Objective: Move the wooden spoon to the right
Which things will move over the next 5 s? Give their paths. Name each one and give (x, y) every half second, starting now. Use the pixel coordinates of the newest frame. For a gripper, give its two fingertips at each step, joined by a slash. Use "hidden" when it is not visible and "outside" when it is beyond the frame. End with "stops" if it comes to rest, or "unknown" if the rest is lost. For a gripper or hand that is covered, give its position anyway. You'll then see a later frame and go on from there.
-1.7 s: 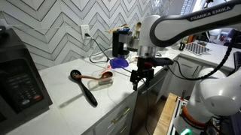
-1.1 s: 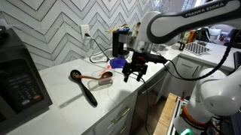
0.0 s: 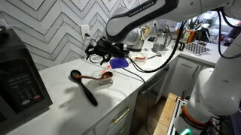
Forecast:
brown wooden spoon: (95, 77) (95, 77) (95, 77) (95, 77) (95, 77) (95, 77) (95, 77) (95, 77) (92, 73) (89, 64) (93, 54)
gripper: (100, 65)/(87, 60) (111, 72)/(98, 70) (109, 73)/(95, 69) (110, 77)/(97, 73) (110, 81)/(96, 78) (102, 75)/(89, 70) (99, 82)/(89, 77) (94, 82)/(90, 80) (90, 80)/(87, 78) (85, 69)/(82, 67) (85, 56)/(82, 53)

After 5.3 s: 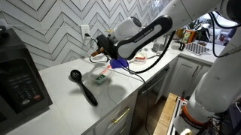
brown wooden spoon: (104, 51) (111, 45) (112, 44) (116, 39) (128, 40) (140, 43) (141, 44) (143, 48) (144, 51) (145, 53) (145, 55)
gripper: (98, 54)/(96, 51) (107, 47)/(105, 44) (107, 47)/(105, 44) (114, 40)/(112, 38) (127, 43)/(125, 41) (140, 46)/(138, 45) (141, 47)/(139, 45) (142, 51)/(140, 50) (144, 53)/(142, 52) (145, 55)/(143, 54) (145, 56)/(142, 56)

